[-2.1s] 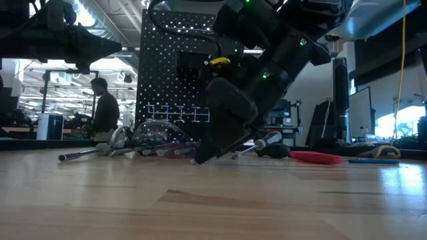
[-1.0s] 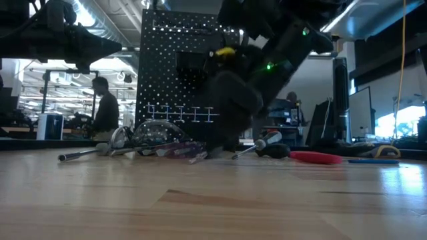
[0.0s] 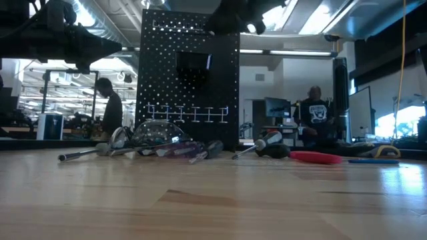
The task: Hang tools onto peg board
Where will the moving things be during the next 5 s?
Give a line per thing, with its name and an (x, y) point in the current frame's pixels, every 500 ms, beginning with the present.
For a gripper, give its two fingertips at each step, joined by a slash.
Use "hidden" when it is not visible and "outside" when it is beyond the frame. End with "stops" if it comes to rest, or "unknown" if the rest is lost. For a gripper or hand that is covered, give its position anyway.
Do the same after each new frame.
robot's right gripper: (205, 30)/(210, 34) (203, 25)/(209, 29) (198, 32)/(203, 36) (197, 29)/(207, 35) (227, 26)/(233, 34) (235, 84)/(246, 90) (235, 117)/(250, 122) (245, 146)/(261, 147) (241, 149)/(258, 151) (247, 156)/(263, 159) (219, 130)/(234, 133)

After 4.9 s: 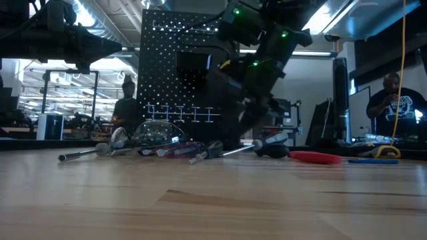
grey-handled screwdriver: (261, 143) (261, 143) (263, 143) (347, 145) (348, 145) (348, 145) (347, 146) (347, 134) (310, 85) (249, 31) hidden
tool with round black handle: (272, 151) (272, 151) (275, 151) (335, 155) stops
red-handled pliers: (315, 157) (315, 157) (315, 157) (378, 161) stops
robot's left gripper: (121, 47)/(121, 47) (121, 47)/(121, 47) (121, 47)/(121, 47) (121, 48)/(121, 48) (121, 48)/(121, 48) (121, 48)/(121, 48) (121, 48)/(121, 48) (121, 48)/(121, 47) (121, 47)/(121, 47) (123, 45)/(121, 36) outside
robot's right gripper: (221, 131)/(236, 135) (226, 141)/(241, 143) (227, 148)/(241, 151) (263, 154)/(271, 154) (279, 156)/(284, 154) (302, 150)/(305, 145) (302, 148)/(303, 146) (309, 141)/(309, 141) (274, 64)/(274, 64) (234, 6)/(235, 7) outside

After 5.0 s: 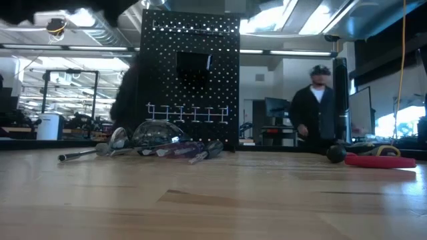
grey-handled screwdriver: hidden hidden hidden hidden hidden hidden hidden (179, 19) (180, 32) (182, 44) (183, 51)
robot's left gripper: outside outside outside outside outside outside (157, 10)/(156, 9) (157, 42)/(156, 43) (155, 60)/(153, 61) stops
robot's right gripper: outside outside outside outside outside outside outside outside (216, 36)/(218, 32) (224, 53)/(224, 48) (224, 55)/(224, 53)

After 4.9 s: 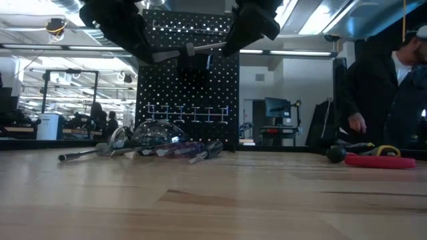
grey-handled screwdriver: (183, 51) (183, 51) (185, 51) (198, 47) hidden hidden (226, 10) (223, 16) (222, 20) stops
robot's left gripper: (154, 61)/(152, 61) (154, 61)/(151, 62) (157, 59)/(154, 59) (153, 33)/(151, 29) (131, 12)/(132, 5) (136, 5)/outside stops
robot's right gripper: (225, 55)/(225, 53) (220, 53)/(220, 51) (222, 55)/(222, 54) (237, 49)/(237, 49) (261, 25)/(261, 24) (238, 12)/(238, 13) (218, 26)/(218, 26) (218, 41)/(219, 41) (217, 45)/(218, 47) (215, 50)/(223, 54) (217, 49)/(226, 51)

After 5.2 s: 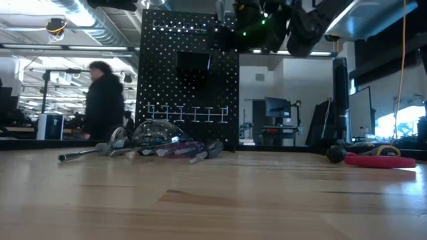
black and grey screwdriver: (208, 151) (208, 151) (208, 151) (208, 151) (208, 151) (208, 151) (208, 151) (208, 151) (213, 152) (242, 153) (282, 154)
robot's left gripper: (135, 8)/(136, 0) (133, 10)/(134, 3) (133, 10)/(134, 2) (135, 12)/(135, 3) (125, 54)/(123, 48) (139, 73)/(136, 68) (161, 107)/(159, 106) (163, 120)/(162, 121) (162, 120)/(162, 122) (159, 123)/(158, 125) (160, 123)/(158, 125)
robot's right gripper: (219, 43)/(228, 45) outside outside (222, 47)/(226, 57) (231, 71)/(233, 75) (231, 103)/(236, 105) (217, 109)/(225, 110) (199, 140)/(207, 137) (202, 155)/(208, 145) (219, 136)/(223, 129) (249, 136)/(254, 134)

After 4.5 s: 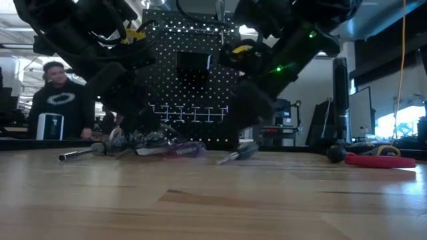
black and grey screwdriver: (242, 153) (282, 154) (322, 156) (338, 157) (338, 157) (346, 158) (354, 158) (359, 159) (345, 158) (327, 158) (314, 155)
tool with round black handle: (336, 154) (340, 153) (344, 153) (347, 153) (347, 153) hidden hidden hidden hidden (348, 153) (352, 153)
red-handled pliers: (378, 161) (379, 161) (379, 161) (382, 161) (384, 161) (388, 162) (393, 162) (398, 162) stops
robot's right gripper: (219, 136)/(223, 129) (249, 136)/(254, 134) (241, 162)/(251, 159) (263, 158)/(264, 153) (322, 139)/(336, 143) (332, 157)/(348, 157) (361, 148)/(377, 145) (373, 176)/(390, 172) (371, 176)/(377, 174) (367, 174)/(369, 174) (355, 153)/(356, 153)

